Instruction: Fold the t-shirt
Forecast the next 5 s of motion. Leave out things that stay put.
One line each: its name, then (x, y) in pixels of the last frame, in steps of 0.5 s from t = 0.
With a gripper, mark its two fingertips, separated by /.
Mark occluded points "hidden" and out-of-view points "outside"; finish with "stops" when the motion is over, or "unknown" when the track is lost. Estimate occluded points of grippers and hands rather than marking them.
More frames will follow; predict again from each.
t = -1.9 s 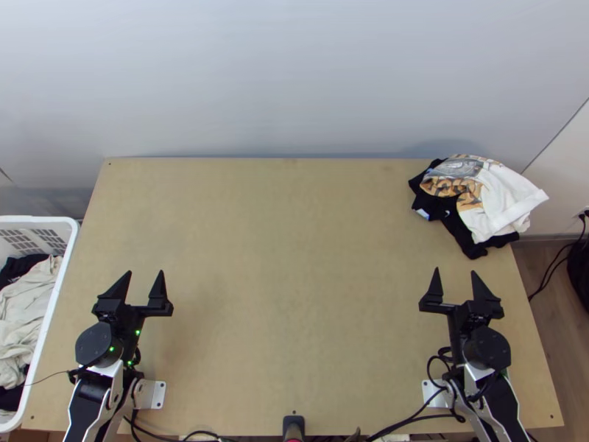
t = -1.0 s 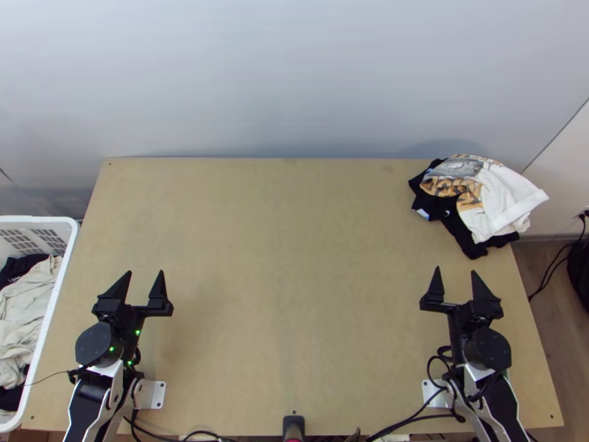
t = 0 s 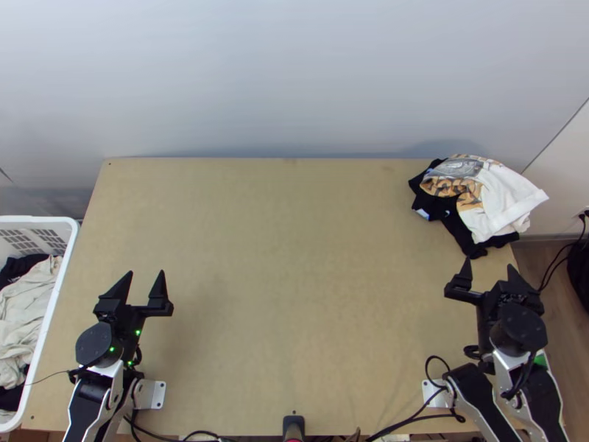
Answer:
cream t-shirt: (22, 319) (22, 319) (22, 319) (22, 319) (22, 319) (22, 319) (22, 319) (22, 319) (22, 315) (20, 296) (61, 244)
robot's left gripper: (137, 274)/(169, 274) (131, 276)/(163, 273) (83, 266)/(123, 257) (17, 259)/(59, 241) outside outside outside/(5, 325) (5, 354)/(16, 337) (19, 340)/(19, 340) outside (48, 178)/(48, 178)
robot's right gripper: (466, 255)/(510, 264) (468, 256)/(512, 266) (469, 254)/(513, 265) (460, 253)/(504, 263) (455, 256)/(498, 265) (456, 257)/(499, 266) (456, 259)/(499, 267) (460, 263)/(504, 271) (465, 262)/(509, 272) (467, 257)/(511, 268) (473, 252)/(517, 265)

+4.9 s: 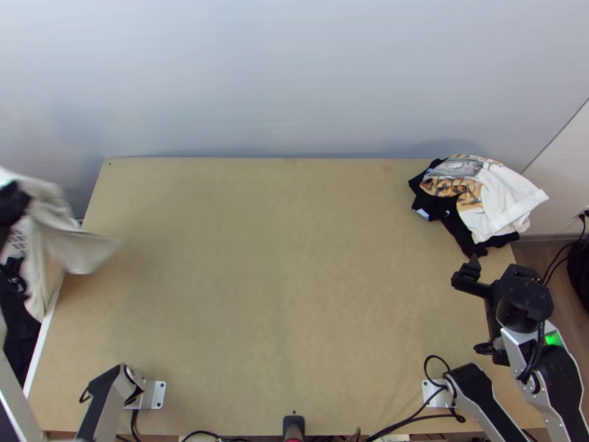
cream t-shirt: (46, 239) (120, 262) (168, 267) (265, 255) (272, 242) (279, 244) (280, 249) stops
robot's left gripper: (17, 182)/(17, 182) (167, 210)/(167, 210) (265, 235)/(265, 235) (362, 195)/(362, 195) (365, 136)/(365, 136) (348, 151)/(385, 158) (290, 175)/(329, 185) (213, 211)/(249, 219) (182, 236)/(213, 238) (175, 249)/(204, 249) (172, 253)/(200, 253)
robot's right gripper: (472, 252)/(516, 265) (477, 248)/(522, 262) (479, 250)/(524, 264) (484, 252)/(528, 268) (483, 249)/(526, 266) (476, 247)/(519, 263) (444, 243)/(486, 252) (383, 264)/(422, 257) (325, 256)/(362, 246) (266, 265)/(300, 251) (227, 289)/(256, 274)

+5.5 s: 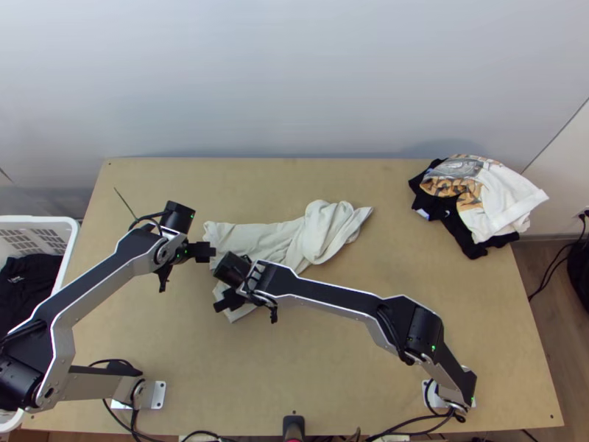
cream t-shirt: (280, 249) (280, 249) (280, 247) (280, 244) (276, 235) (243, 197) (175, 150) (139, 149) (133, 175) (120, 180) (163, 205)
robot's left gripper: (172, 253)/(200, 252) (175, 247)/(204, 247) (197, 251)/(225, 254) (207, 263)/(232, 267) (217, 247)/(218, 247) (145, 139)/(146, 139) outside outside outside outside outside
robot's right gripper: (231, 295)/(246, 287) (247, 266)/(247, 266) (268, 249)/(269, 249) (301, 244)/(301, 243) (316, 233)/(316, 233) (324, 176)/(325, 175) (339, 100)/(340, 100) (330, 87)/(330, 87) (342, 88)/(343, 88) (337, 147)/(338, 147) (305, 235)/(306, 234)

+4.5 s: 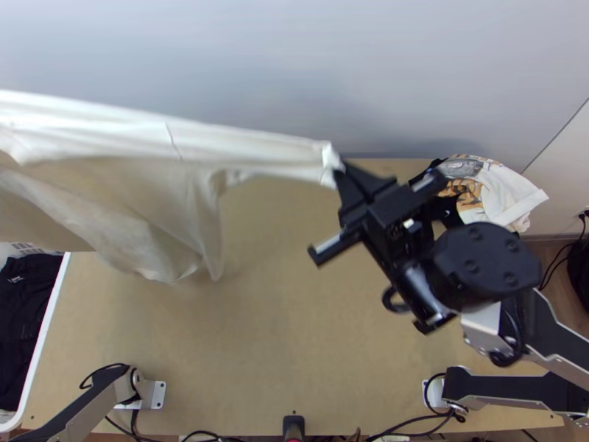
cream t-shirt: (120, 180) (163, 205) (237, 230) (268, 247) (281, 252) (292, 253) stops
robot's left gripper: outside outside (240, 79)/(240, 79) (339, 138)/(339, 138) (393, 181)/(393, 181) (379, 205)/(410, 215) (317, 196)/(352, 207) (248, 272)/(278, 295) (209, 299)/(237, 320) (211, 306)/(233, 322) (220, 311)/(235, 321)
robot's right gripper: (337, 147)/(338, 147) (305, 235)/(306, 234) (333, 239)/(334, 239) (377, 246)/(377, 246) (415, 254)/(415, 254) (427, 256)/(428, 256) (434, 256)/(434, 256) (441, 255)/(441, 255) (445, 249)/(445, 250) stops

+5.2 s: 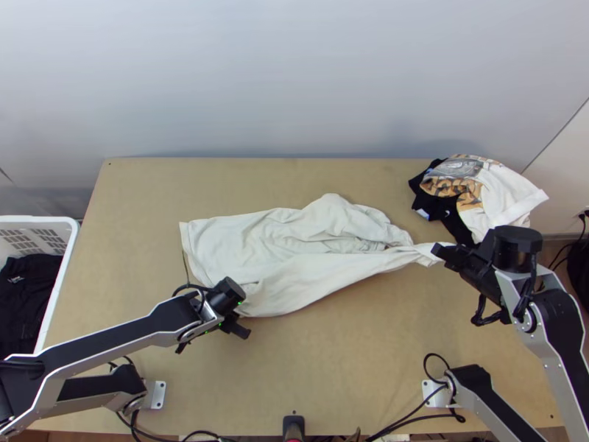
cream t-shirt: (296, 253) (309, 240) (314, 204) (307, 200) (304, 243) (306, 262) (301, 254) (296, 247) (292, 240) (289, 237) (288, 236)
robot's left gripper: (227, 311)/(232, 314) (212, 263)/(212, 263) (134, 172)/(134, 172) outside outside (58, 205)/(58, 205) (152, 182)/(152, 182) (160, 166)/(160, 166) (167, 158)/(167, 158) (177, 146)/(177, 146) (168, 152)/(180, 149)
robot's right gripper: (446, 247)/(446, 247) (461, 233)/(461, 233) (522, 176)/(522, 176) outside outside (576, 189)/(577, 189) (446, 167)/(446, 167) (400, 149)/(401, 149) (386, 145)/(386, 145) (387, 144)/(388, 144) (374, 145)/(388, 149)

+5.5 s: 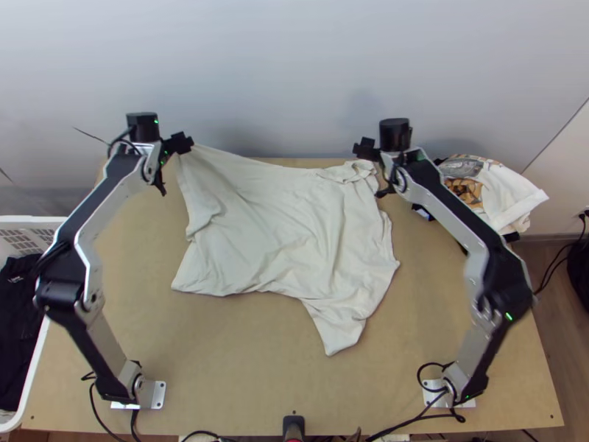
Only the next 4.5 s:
robot's left gripper: (151, 147)/(177, 138) (143, 142)/(171, 131) (150, 176)/(181, 168) (138, 260)/(171, 255) (143, 290)/(175, 286) (157, 285)/(187, 282) (175, 284)/(177, 284) (167, 294)/(167, 294) (157, 307)/(157, 307) (159, 302)/(159, 302)
robot's right gripper: (371, 141)/(399, 147) (388, 148)/(422, 156) (390, 166)/(430, 171) (398, 201)/(439, 204) (401, 224)/(441, 227) (398, 237)/(437, 238) (393, 240)/(432, 241) (366, 289)/(400, 283) (357, 325)/(389, 317) (350, 340)/(381, 331)

